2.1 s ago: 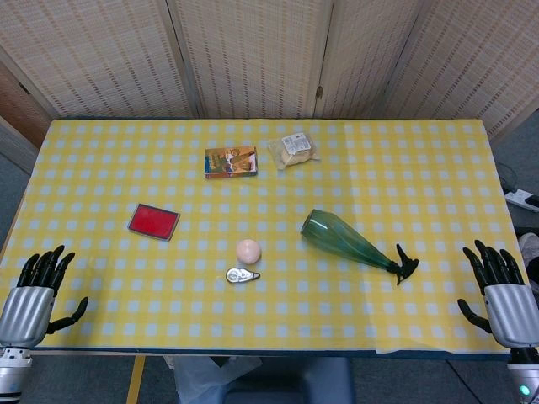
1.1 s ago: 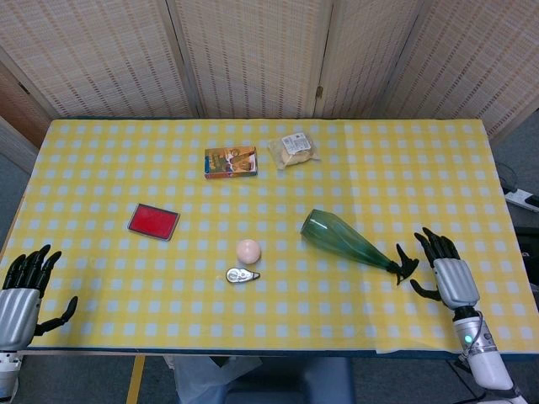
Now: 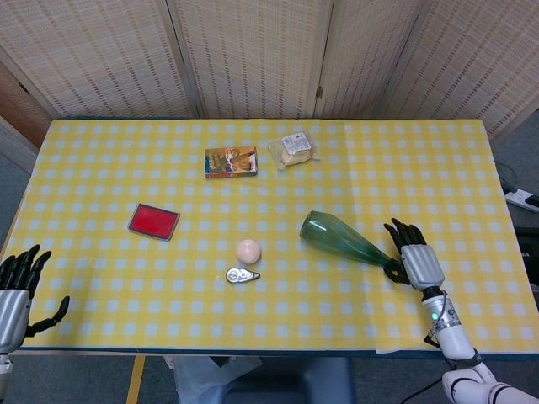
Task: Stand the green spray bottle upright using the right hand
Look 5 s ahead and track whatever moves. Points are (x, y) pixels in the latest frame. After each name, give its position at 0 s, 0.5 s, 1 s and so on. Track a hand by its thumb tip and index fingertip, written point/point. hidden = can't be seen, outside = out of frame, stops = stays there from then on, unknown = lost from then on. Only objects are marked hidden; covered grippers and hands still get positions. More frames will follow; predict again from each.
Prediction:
green spray bottle: (351, 242) (357, 244) (344, 235) (327, 236) (327, 236) (327, 236) (327, 236) (327, 236) (326, 235) (323, 228) (325, 225)
right robot hand: (386, 267)/(385, 224) (392, 247)/(388, 206) (359, 212)/(352, 171) (326, 205)/(318, 163) (331, 226)/(327, 180) (339, 272)/(334, 223) (360, 274)/(355, 229) (368, 274)/(366, 226) (346, 280)/(341, 232) (355, 260)/(352, 213) (364, 242)/(362, 193)

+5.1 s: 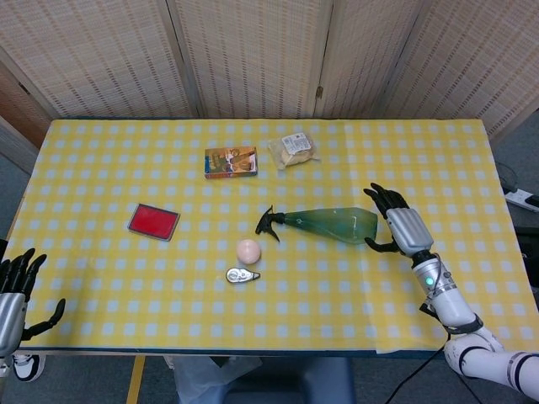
green spray bottle: (325, 224) (325, 224) (325, 223) (325, 223) (324, 221) (326, 213) (344, 208) (373, 225) (383, 240) (397, 248) (404, 250)
left robot hand: (64, 299)/(46, 255) (66, 302)/(48, 257) (56, 302)/(37, 256) (52, 302)/(33, 256) (51, 302)/(33, 256) (52, 302)/(33, 256) (58, 303)/(40, 257) (63, 302)/(46, 256) stops
right robot hand: (365, 238)/(364, 189) (346, 231)/(339, 182) (304, 238)/(292, 194) (308, 237)/(298, 196) (310, 232)/(303, 195) (309, 223)/(307, 191) (328, 215)/(333, 186) (360, 229)/(371, 201) (373, 246)/(384, 217) (383, 256)/(393, 221) (402, 266)/(417, 223)

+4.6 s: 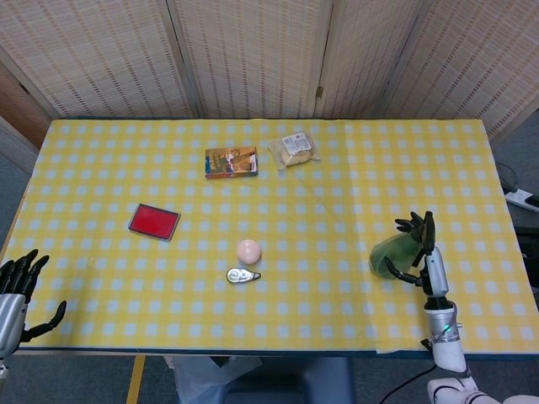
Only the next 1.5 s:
right robot hand: (386, 258)/(396, 221) (406, 268)/(422, 223) (434, 282)/(453, 233) (466, 300)/(473, 248)

